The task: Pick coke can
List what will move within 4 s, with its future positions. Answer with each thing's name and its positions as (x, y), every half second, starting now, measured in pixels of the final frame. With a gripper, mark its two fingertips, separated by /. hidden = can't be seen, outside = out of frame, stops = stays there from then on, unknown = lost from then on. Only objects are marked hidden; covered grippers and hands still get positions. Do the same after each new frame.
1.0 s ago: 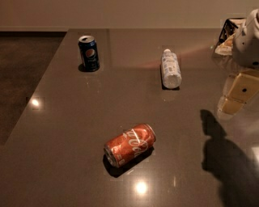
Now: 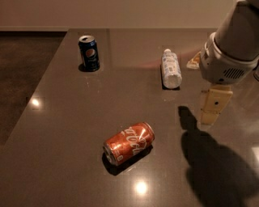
red coke can: (128, 144) (128, 144) (128, 144) (128, 143) (127, 143) (126, 142) (128, 137) (136, 122) (142, 105)
robot gripper: (187, 65)/(205, 129) (168, 77)/(193, 141) (149, 89)/(180, 153) (135, 100)/(168, 161) (129, 112)/(155, 159) (124, 123)/(143, 157) (125, 123)/(139, 152) (132, 107)/(145, 138) (139, 88)/(152, 121)

